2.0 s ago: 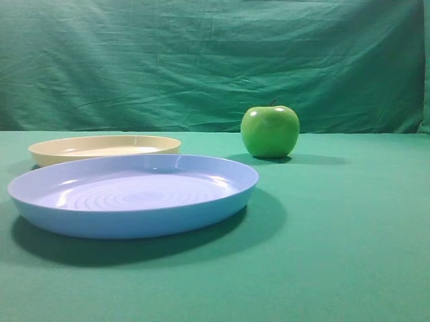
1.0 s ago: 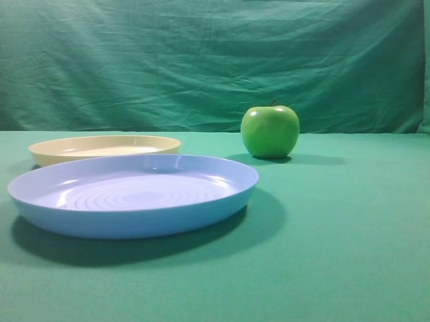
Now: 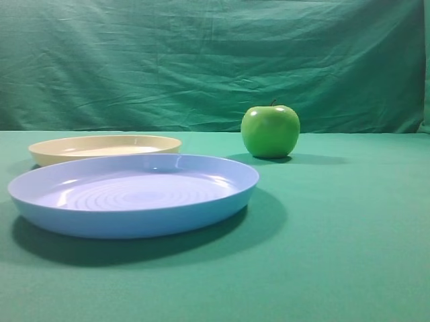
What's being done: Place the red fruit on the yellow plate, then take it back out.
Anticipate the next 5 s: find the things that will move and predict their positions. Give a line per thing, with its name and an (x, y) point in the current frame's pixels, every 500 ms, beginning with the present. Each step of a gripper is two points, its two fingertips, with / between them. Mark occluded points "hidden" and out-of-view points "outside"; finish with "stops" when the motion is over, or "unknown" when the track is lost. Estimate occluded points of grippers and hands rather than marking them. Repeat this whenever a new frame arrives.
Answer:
red fruit: hidden hidden hidden hidden hidden hidden hidden hidden hidden (117, 114) (110, 138)
black robot gripper: outside outside outside outside outside (425, 196)/(429, 187) (417, 164)/(429, 154) outside outside (96, 122)/(140, 110) (95, 128)/(150, 121)

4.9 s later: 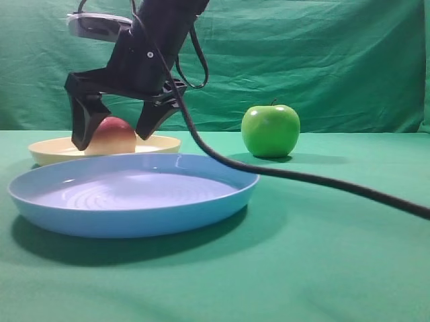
black robot gripper: (81, 149)/(143, 139) (166, 24)/(184, 29) outside outside outside outside outside outside outside outside outside

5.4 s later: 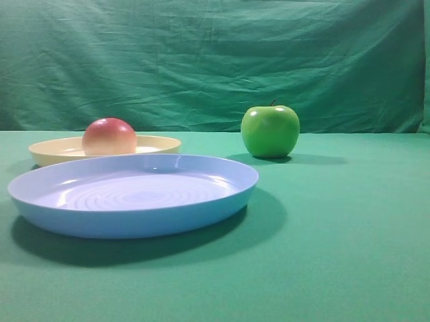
red fruit: (110, 138) (110, 138) (110, 138) (110, 138) (110, 138) (110, 138) (142, 99) (179, 54) (215, 9) (332, 20) (412, 129)
black robot gripper: outside outside outside outside outside (87, 107)/(152, 110) (122, 77)/(175, 81) (163, 43)/(202, 49) (204, 9)/(229, 16) (315, 36)/(349, 28) (401, 156)/(427, 145)

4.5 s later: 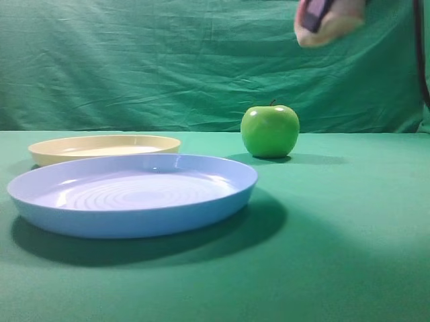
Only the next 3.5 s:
red fruit: (329, 16) (409, 125) (414, 145) (417, 169) stops
black robot gripper: (311, 31)/(346, 23) (398, 151)/(424, 140) (388, 176)/(427, 164) (392, 107)/(429, 100) outside outside outside outside

